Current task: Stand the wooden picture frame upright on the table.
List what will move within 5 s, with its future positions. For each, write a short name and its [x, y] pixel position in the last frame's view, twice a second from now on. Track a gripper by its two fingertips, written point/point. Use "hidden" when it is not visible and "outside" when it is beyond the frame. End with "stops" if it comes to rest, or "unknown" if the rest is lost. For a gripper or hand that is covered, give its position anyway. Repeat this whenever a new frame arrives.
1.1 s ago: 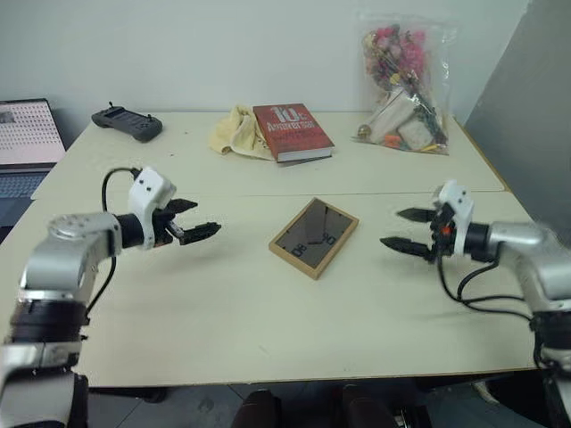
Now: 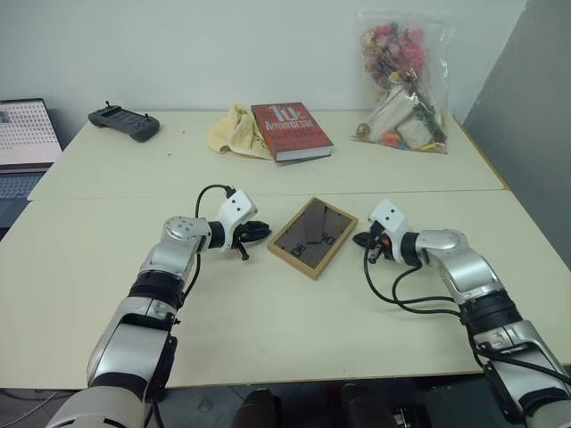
wooden picture frame: [314, 237] [307, 245] [303, 254] [302, 258] [300, 264] [298, 264] [296, 265] [293, 264] [284, 263] [290, 254] [294, 224]
left gripper: [271, 232]/[269, 226] [285, 265]/[284, 261] [277, 264]/[277, 260] [269, 255]/[268, 252] [262, 248]/[261, 245] [260, 258]/[259, 256] [258, 269]/[257, 266] [259, 279]/[259, 275] [272, 286]/[277, 279] [279, 274]/[286, 266] [282, 245]/[289, 236]
right gripper: [352, 239]/[354, 236] [327, 226]/[329, 224] [330, 240]/[332, 238] [335, 253]/[337, 250] [335, 267]/[336, 265] [338, 264]/[340, 262] [342, 261]/[344, 259] [341, 259]/[343, 257] [319, 261]/[320, 258] [321, 256]/[323, 254] [311, 228]/[318, 219]

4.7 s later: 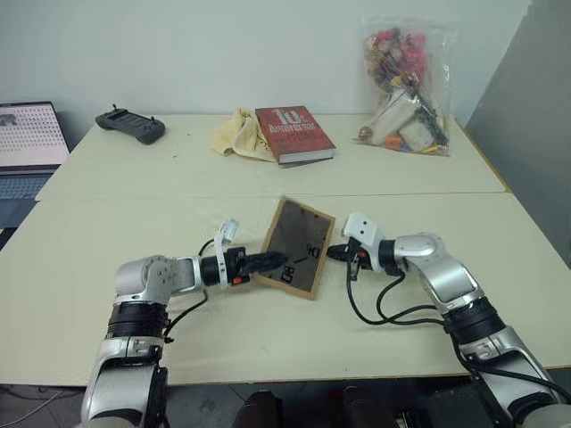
wooden picture frame: [295, 248] [293, 207] [291, 167] [297, 184] [300, 189] [300, 193] [304, 198] [318, 197] [306, 201] stops
left gripper: [282, 265]/[288, 257] [283, 231]/[289, 222] [284, 197]/[290, 188] [288, 208]/[294, 199] [289, 207]/[295, 199] [288, 211]/[295, 202] [289, 222]/[297, 211] [265, 229]/[271, 220] [270, 247]/[244, 230] stops
right gripper: [326, 253]/[327, 251] [301, 212]/[311, 198] [276, 170]/[295, 145] [319, 200]/[331, 172] [330, 193]/[337, 160] [329, 191]/[326, 161] [327, 191]/[319, 171] [329, 206]/[329, 191] [308, 227]/[318, 216] [310, 237]/[322, 220] [328, 242]/[341, 220]

